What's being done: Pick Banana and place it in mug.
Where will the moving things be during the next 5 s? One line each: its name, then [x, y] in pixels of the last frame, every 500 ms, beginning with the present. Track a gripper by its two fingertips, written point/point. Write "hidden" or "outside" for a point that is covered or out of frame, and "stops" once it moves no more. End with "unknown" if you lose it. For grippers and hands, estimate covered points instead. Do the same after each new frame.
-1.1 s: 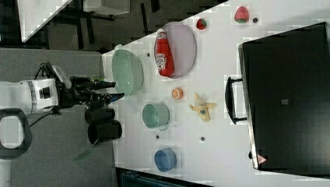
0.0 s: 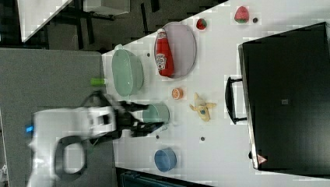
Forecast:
peeled toy banana: [202, 108] [202, 108] [202, 108] [202, 108] [197, 106] [181, 104] [151, 108] [146, 109] [142, 111] [138, 113] [147, 113]
black robot gripper: [150, 107]/[164, 124] [183, 111]/[190, 119] [205, 114]/[207, 117] [209, 115]/[211, 117] [204, 114]/[206, 115] [187, 113]/[189, 115] [159, 119]/[162, 121] [153, 120]/[155, 122] [146, 121]/[149, 123] [140, 122]/[143, 124] [136, 118]/[144, 122]

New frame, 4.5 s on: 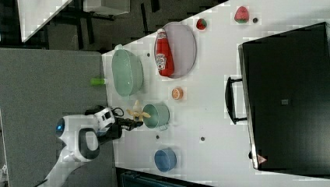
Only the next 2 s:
peeled toy banana: [138, 113] [146, 113] [153, 114] stops
black robot gripper: [140, 122]/[143, 124] [136, 118]/[144, 122] [129, 114]/[142, 122] [115, 114]/[129, 129] [100, 113]/[115, 135]

